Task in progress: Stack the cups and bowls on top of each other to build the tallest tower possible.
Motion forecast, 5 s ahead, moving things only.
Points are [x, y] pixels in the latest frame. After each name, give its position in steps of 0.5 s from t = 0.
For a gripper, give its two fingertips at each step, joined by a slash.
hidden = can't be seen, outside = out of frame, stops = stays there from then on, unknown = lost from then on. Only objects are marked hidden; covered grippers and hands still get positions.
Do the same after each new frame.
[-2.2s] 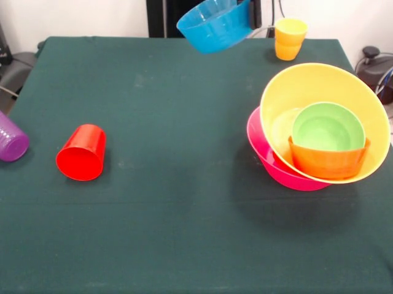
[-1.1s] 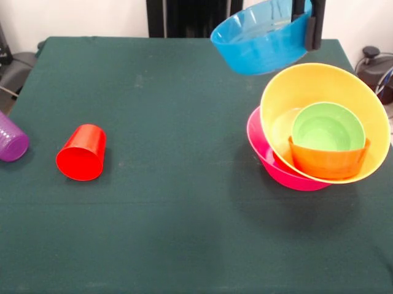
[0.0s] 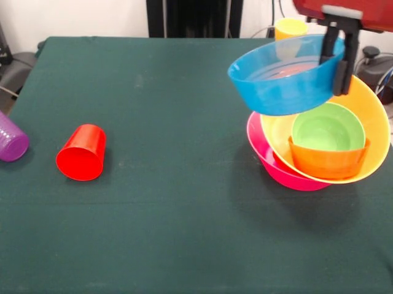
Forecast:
translucent blue bowl: [287, 75] [313, 66] [311, 68] [294, 79] [295, 79] [312, 79] [320, 84] [307, 92] [290, 94] [300, 93] [312, 90]
gripper: [331, 93]/[331, 93] [366, 80]/[366, 80] [355, 85]/[355, 85] [330, 96]/[330, 96] [329, 96]/[329, 96] [349, 94]/[349, 94] [359, 101]/[359, 101] [336, 110]/[336, 110] [315, 112]/[315, 112] [327, 112]/[327, 112] [341, 107]/[341, 107]

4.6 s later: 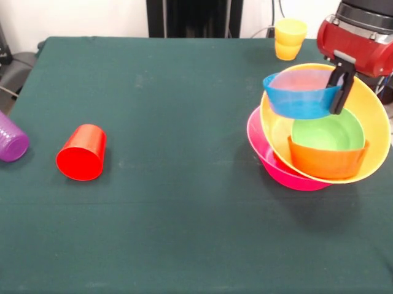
translucent blue bowl: [303, 93] [314, 89] [305, 91] [300, 92] [306, 91] [311, 88] [314, 86] [322, 85] [326, 84] [322, 90] [316, 112]
light green bowl: [327, 132] [327, 132] [327, 132] [326, 132] [327, 132] [327, 132] [327, 132] [327, 132] [327, 132] [326, 133] [324, 141]
gripper: [331, 111]/[331, 111] [341, 107]/[341, 107] [332, 108]/[332, 108] [324, 111]/[324, 111] [330, 109]/[330, 109] [338, 106]/[338, 106] [336, 103]/[336, 103] [349, 102]/[349, 102] [352, 100]/[352, 100] [350, 99]/[350, 99] [362, 105]/[339, 92]

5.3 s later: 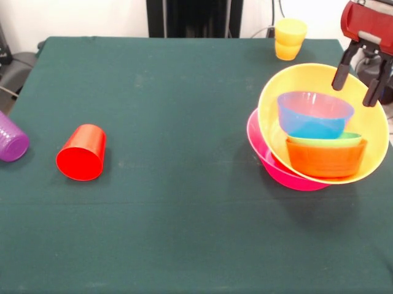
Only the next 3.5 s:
gripper: [364, 104]/[341, 91] [367, 102]/[343, 89] [348, 79]/[325, 68] [246, 51]/[234, 40] [188, 58]/[182, 45] [222, 54]/[211, 41] [276, 30]/[258, 20] [300, 21]/[280, 12]

